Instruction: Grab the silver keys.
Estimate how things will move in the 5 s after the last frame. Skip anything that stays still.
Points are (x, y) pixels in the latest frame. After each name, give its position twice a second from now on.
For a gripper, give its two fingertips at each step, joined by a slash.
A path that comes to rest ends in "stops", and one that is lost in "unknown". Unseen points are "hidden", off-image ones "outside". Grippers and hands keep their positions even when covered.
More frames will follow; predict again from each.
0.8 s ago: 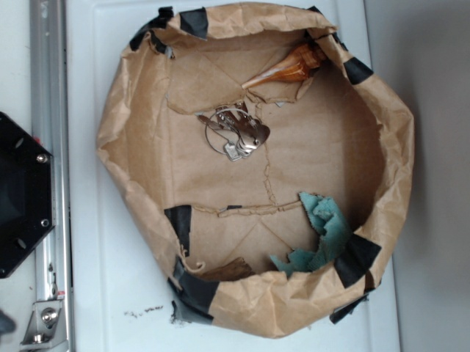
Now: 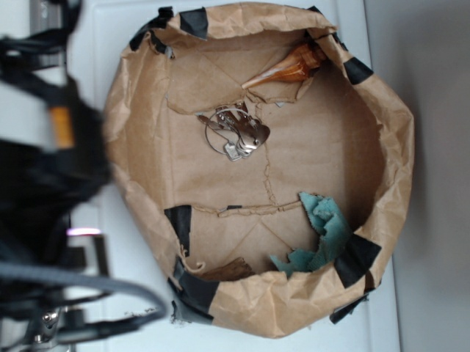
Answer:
black robot gripper: (84, 248)/(77, 110) (196, 201)/(195, 95) (221, 188)/(221, 89) (222, 186)/(222, 88) (243, 186)/(245, 97) (269, 185)/(272, 107) (274, 175)/(279, 103) (248, 164)/(256, 94) (232, 161)/(242, 92) (220, 165)/(232, 96) (197, 145)/(216, 82)

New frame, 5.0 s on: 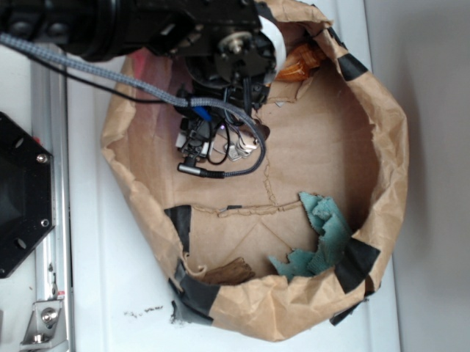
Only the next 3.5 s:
black robot gripper: (197, 145)/(216, 82) (215, 153)/(231, 89) (228, 160)/(242, 97) (231, 159)/(244, 98) (234, 147)/(242, 111) (236, 136)/(239, 125) (237, 148)/(240, 136) (233, 149)/(235, 137)

